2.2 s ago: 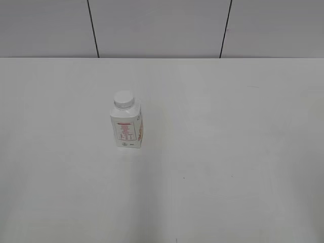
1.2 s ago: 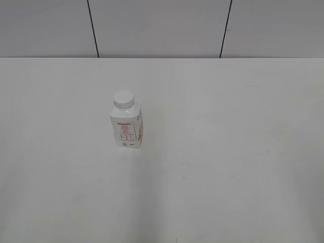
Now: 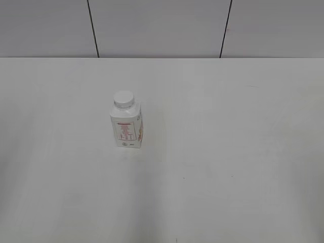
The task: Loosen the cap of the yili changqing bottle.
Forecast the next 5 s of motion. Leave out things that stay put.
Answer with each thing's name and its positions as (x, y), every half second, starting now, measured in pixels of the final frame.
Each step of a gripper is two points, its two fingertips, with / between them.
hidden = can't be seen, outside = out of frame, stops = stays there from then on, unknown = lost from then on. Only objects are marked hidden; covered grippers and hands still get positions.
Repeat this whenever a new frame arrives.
white Yili Changqing bottle: (127, 124) (127, 124) (127, 124) (127, 124) (127, 124) (128, 123) (129, 121) (129, 122) (135, 133) (140, 137) (143, 138)
white screw cap: (124, 99) (124, 99) (124, 99) (124, 99) (124, 99) (125, 98) (126, 96) (126, 98) (133, 107) (138, 111) (141, 113)
robot's left gripper: outside outside outside/(20, 61) (54, 97)/(69, 107) (87, 116)/(95, 131) (120, 121)/(125, 139) (131, 120)/(138, 136) (133, 124)/(137, 137) (140, 136)/(141, 151) (147, 141)/(148, 157) (148, 141)/(148, 157)
robot's right gripper: outside outside outside outside outside outside outside outside outside outside (271, 84)/(298, 68)

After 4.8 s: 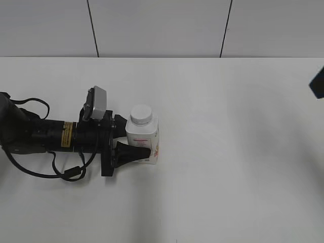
robot's right gripper: (318, 93)/outside (220, 71)/(246, 56) (149, 95)/(173, 77) (124, 107)/(151, 94) (125, 113)/(156, 108) (126, 117)/(155, 114) (129, 117)/(150, 115) (130, 119)/(149, 112) (137, 123)/(138, 107) (143, 122)/(137, 106) (146, 121)/(137, 106)

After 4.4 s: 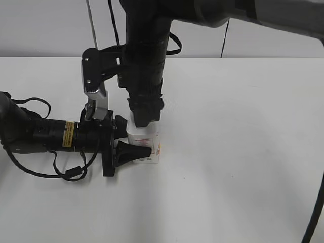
robot's right gripper: (141, 123)/(136, 107) (146, 121)/(137, 106) (133, 114)/(131, 91) (118, 101)/(144, 91) (119, 109)/(149, 105) (124, 110)/(153, 106) (128, 112)/(150, 108) (125, 113)/(151, 109) (126, 115)/(150, 111) (130, 116)/(149, 109) (139, 121)/(139, 105)

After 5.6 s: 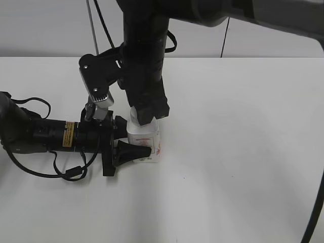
white screw cap: (141, 112) (141, 112) (141, 112) (141, 112) (141, 112) (141, 112) (141, 112) (141, 112) (141, 111) (142, 99) (145, 84)
robot's right gripper: (145, 120)/(136, 105) (147, 121)/(139, 102) (138, 114)/(133, 93) (132, 99)/(154, 88) (127, 105)/(152, 99) (128, 115)/(155, 109) (131, 115)/(150, 109) (137, 119)/(143, 104) (143, 120)/(137, 104) (142, 102)/(137, 85) (134, 90)/(143, 75)

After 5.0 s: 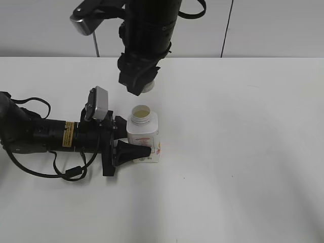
white Yili Changqing bottle: (143, 138) (143, 138) (143, 134) (142, 128) (142, 128) (143, 131) stops
white screw cap: (144, 85) (164, 75) (216, 82) (239, 124) (231, 140) (227, 141) (223, 142) stops
robot's left gripper: (148, 143)/(148, 157) (148, 143)/(148, 157) (147, 141)/(149, 155) (146, 132)/(149, 145) (147, 135)/(149, 148) (148, 138)/(149, 152) (146, 137)/(148, 158) (124, 135)/(123, 155) (83, 84)/(94, 102) (14, 72)/(35, 81) outside/(15, 108)
robot's right gripper: (134, 90)/(142, 74) (152, 76)/(169, 68) (213, 77)/(231, 74) (226, 130)/(243, 127) (217, 137)/(233, 134) (214, 140)/(230, 138) (211, 143)/(234, 139) (210, 124)/(235, 119) (214, 101)/(240, 96) (228, 83)/(254, 73) (262, 71)/(292, 61)

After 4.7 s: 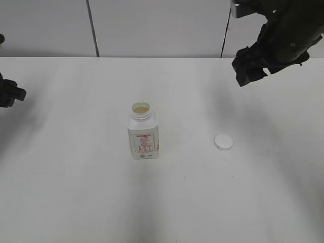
robot's left gripper: outside/(10, 96) outside/(19, 107) outside outside outside outside outside stops
robot's right gripper: (240, 82)/(267, 71) (288, 71)/(318, 64) outside outside outside outside outside stops

